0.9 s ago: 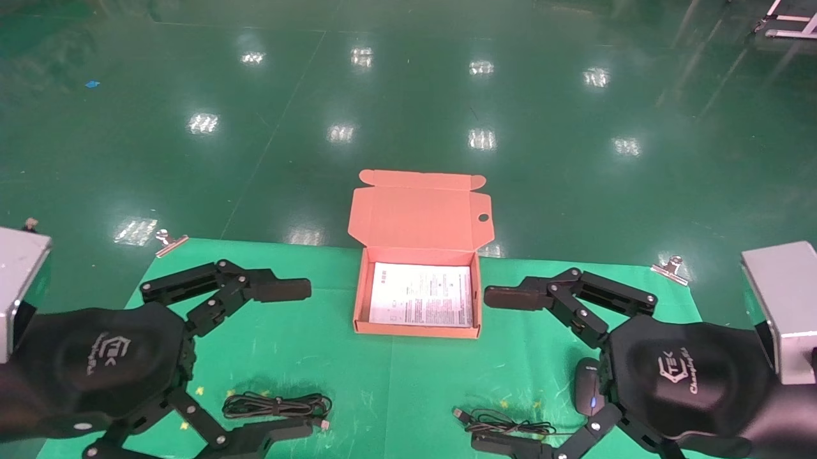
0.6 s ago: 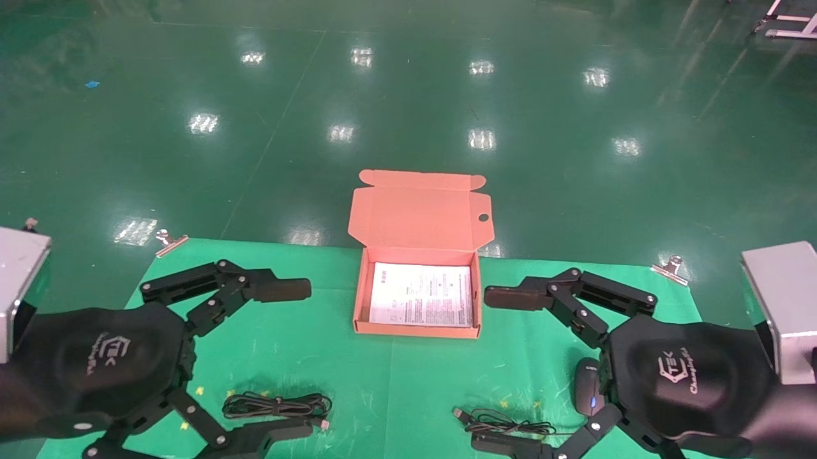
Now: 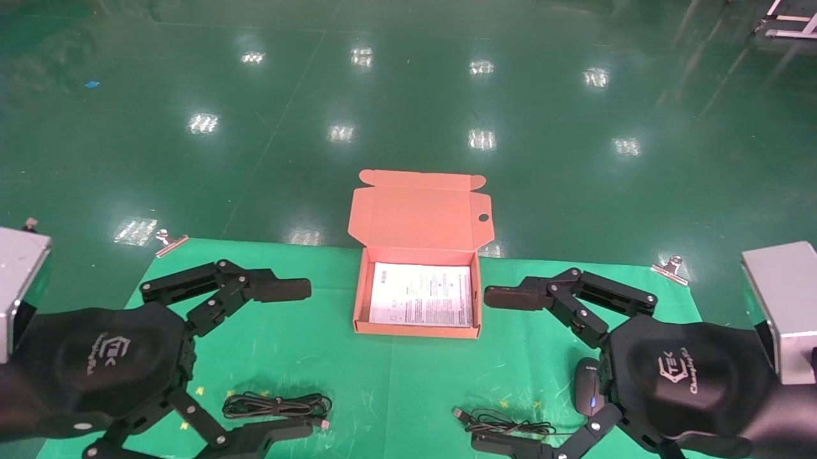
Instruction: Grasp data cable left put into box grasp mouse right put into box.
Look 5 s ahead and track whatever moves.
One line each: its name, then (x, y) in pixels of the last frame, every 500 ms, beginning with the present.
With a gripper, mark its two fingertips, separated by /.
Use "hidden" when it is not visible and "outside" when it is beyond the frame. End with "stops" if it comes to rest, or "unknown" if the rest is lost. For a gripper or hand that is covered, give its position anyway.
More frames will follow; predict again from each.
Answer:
bundled black data cable: (277, 408) (277, 408) (277, 408) (277, 408) (277, 408) (277, 408) (277, 408) (277, 408) (277, 408) (278, 409) (264, 382)
robot's left gripper: (298, 412)/(299, 301) (299, 415)/(300, 304) (314, 458)/(320, 364) outside/(297, 401) (248, 448)/(264, 390) (255, 443)/(264, 389) (263, 441)/(267, 390) (263, 440)/(266, 392) (266, 435)/(268, 398) (268, 425)/(269, 410) (256, 385)/(256, 379)
robot's right gripper: (497, 420)/(501, 313) (498, 421)/(501, 313) outside/(494, 362) outside/(520, 394) (571, 458)/(538, 404) outside/(526, 404) (541, 454)/(521, 402) (539, 453)/(520, 403) (535, 447)/(521, 408) (529, 436)/(523, 419) (537, 372)/(536, 367)

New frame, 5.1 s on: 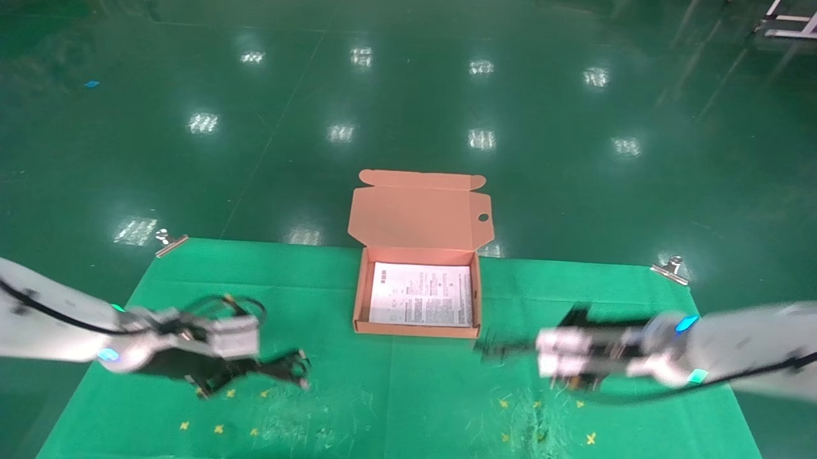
bundled black data cable: (257, 368) (280, 194) (292, 130) (251, 150) (206, 172) (189, 181) (189, 181) (251, 199) (312, 217) (374, 240) (415, 266)
black wired mouse: (583, 363) (489, 190) (437, 170) (420, 200) (402, 232) (387, 295) (392, 310) (395, 310) stops
robot's left gripper: (252, 361)/(252, 356) (268, 214)/(268, 209) (280, 149)/(279, 144) (258, 163)/(257, 158) (191, 188)/(190, 182) (169, 194)/(168, 189) (168, 194)/(167, 189) (200, 200)/(199, 196) (296, 222)/(295, 218) (368, 248)/(368, 244) (405, 271)/(405, 267)
robot's right gripper: (541, 338)/(540, 334) (498, 153)/(499, 150) (431, 79)/(432, 75) (421, 100)/(422, 96) (390, 173)/(391, 170) (372, 232)/(373, 229) (416, 275)/(416, 272) (428, 283)/(429, 279) (475, 277)/(481, 263) (547, 252)/(560, 220) (574, 249)/(592, 205)

